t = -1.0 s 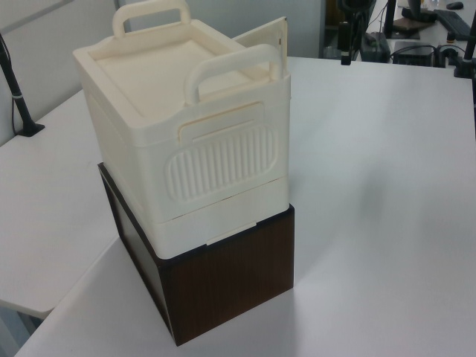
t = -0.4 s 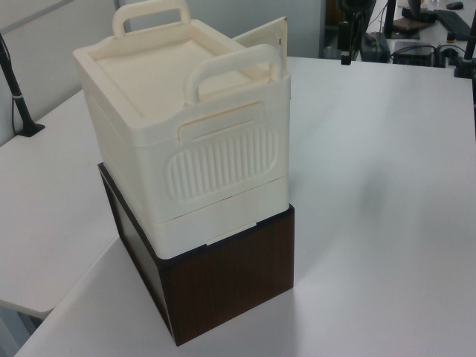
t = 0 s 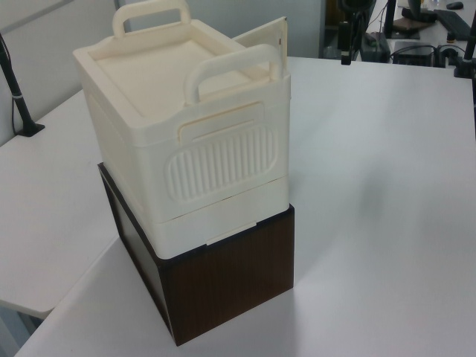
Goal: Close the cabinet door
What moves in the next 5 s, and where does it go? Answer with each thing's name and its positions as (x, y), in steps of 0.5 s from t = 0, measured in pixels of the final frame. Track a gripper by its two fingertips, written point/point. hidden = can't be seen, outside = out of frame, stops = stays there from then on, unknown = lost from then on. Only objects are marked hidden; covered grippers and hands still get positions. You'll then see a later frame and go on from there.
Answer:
cream plastic cabinet door: (246, 66) (246, 66) (246, 66) (246, 66) (246, 66) (247, 66) (260, 72) (268, 82) (265, 96) (257, 102) hidden
gripper: (356, 50)/(346, 65) (355, 53)/(347, 66) (351, 61)/(351, 61) (332, 40)/(331, 40) (289, 4)/(289, 4) (260, 18)/(260, 18) (271, 41)/(271, 41) (286, 60)/(285, 60) (295, 60)/(295, 60) (289, 81)/(288, 81) (267, 88)/(267, 88)

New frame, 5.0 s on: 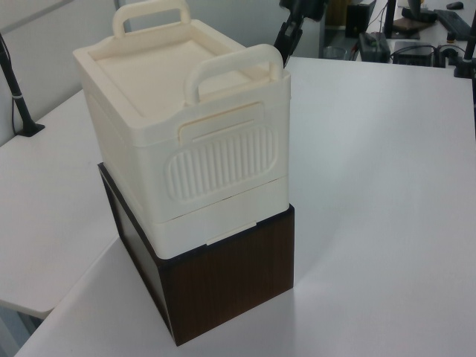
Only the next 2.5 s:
gripper: (267, 88)/(267, 88) (257, 88)/(257, 88) (250, 95)/(250, 95) (282, 105)/(281, 105) (327, 64)/(327, 64) (348, 54)/(345, 59)

